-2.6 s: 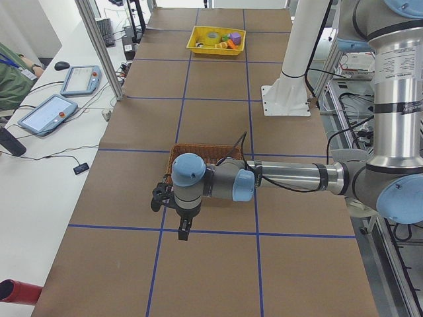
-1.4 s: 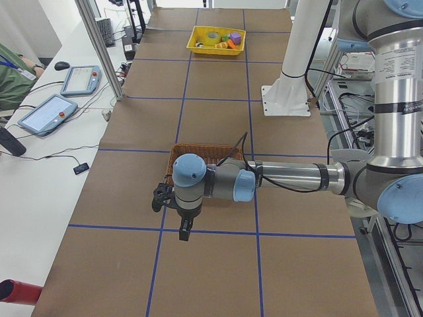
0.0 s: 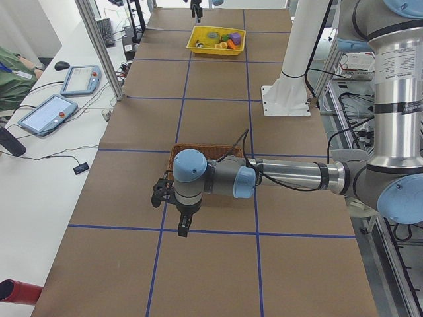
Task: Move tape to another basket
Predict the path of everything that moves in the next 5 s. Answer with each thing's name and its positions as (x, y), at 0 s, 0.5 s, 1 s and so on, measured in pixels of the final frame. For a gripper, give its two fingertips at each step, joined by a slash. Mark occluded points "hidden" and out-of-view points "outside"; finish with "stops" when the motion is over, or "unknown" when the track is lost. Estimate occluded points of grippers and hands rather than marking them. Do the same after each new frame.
yellow tape roll: (212, 38) (212, 38) (212, 38) (212, 38) (212, 38) (211, 36) (209, 32) (201, 28) (190, 26) (198, 36) (206, 46)
left gripper: (182, 236)/(183, 232) (181, 235)/(182, 232) (180, 235)/(181, 231) (179, 234)/(181, 230) (180, 234)/(181, 230) (179, 233)/(180, 229) (178, 230)/(179, 227) (175, 228)/(176, 224) (167, 221)/(169, 217) (171, 171)/(173, 167) (175, 121)/(177, 118)
right gripper: (199, 22)/(198, 20) (203, 27)/(202, 25) (207, 31)/(206, 29) (211, 35)/(210, 33) (212, 37)/(211, 34) (210, 33)/(208, 31) (206, 29)/(205, 26) (198, 23)/(197, 21) (187, 22)/(186, 20) (197, 31)/(196, 29) (207, 39)/(207, 37)

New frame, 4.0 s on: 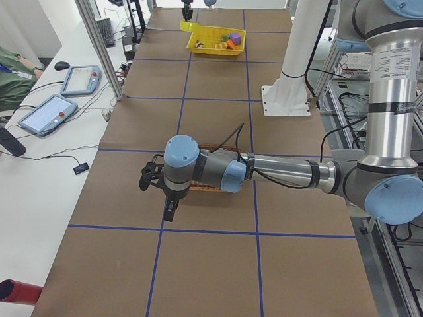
yellow tape roll: (190, 26) (198, 36) (206, 46) (213, 50) (219, 46) (226, 42) (229, 43) (231, 45) hidden hidden hidden
left gripper: (167, 221)/(169, 217) (171, 171)/(173, 167) (175, 121)/(177, 118) (185, 82)/(186, 80) (202, 61)/(204, 58) (220, 39)/(221, 37) (224, 37)/(225, 35) (227, 38)/(228, 36) (224, 50)/(224, 48) (216, 69)/(217, 67) (208, 89)/(210, 87)
right gripper: (187, 22)/(186, 20) (197, 31)/(196, 29) (207, 39)/(207, 37) (215, 42)/(215, 40) (220, 38)/(221, 36) (226, 34)/(226, 32) (228, 35)/(228, 33) (230, 37)/(230, 34) (222, 38)/(222, 34) (207, 37)/(207, 34) (191, 36)/(191, 33)

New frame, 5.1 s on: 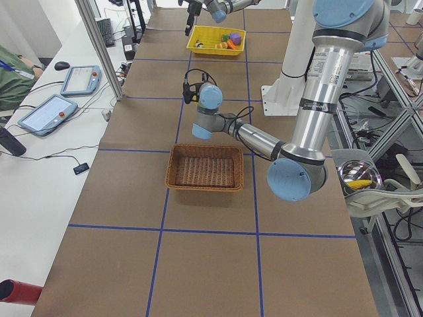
yellow tape roll: hidden (198, 133) (196, 140) (193, 152) (190, 160) (188, 168) (188, 166) stops
left gripper: (206, 94)/(208, 92) (201, 118)/(202, 115) (197, 135)/(198, 132) (194, 147)/(195, 144) (190, 155)/(192, 151) (185, 165)/(188, 161) (174, 190)/(177, 186) (162, 214)/(167, 210) (157, 234)/(161, 230) (165, 243)/(169, 239) (168, 245)/(171, 240)
right gripper: (187, 36)/(187, 32) (181, 25)/(182, 22) (185, 17)/(185, 14) (194, 12)/(194, 10) (197, 13)/(197, 11) (200, 13)/(200, 11) (204, 11)/(204, 9) (208, 9)/(208, 7) stops

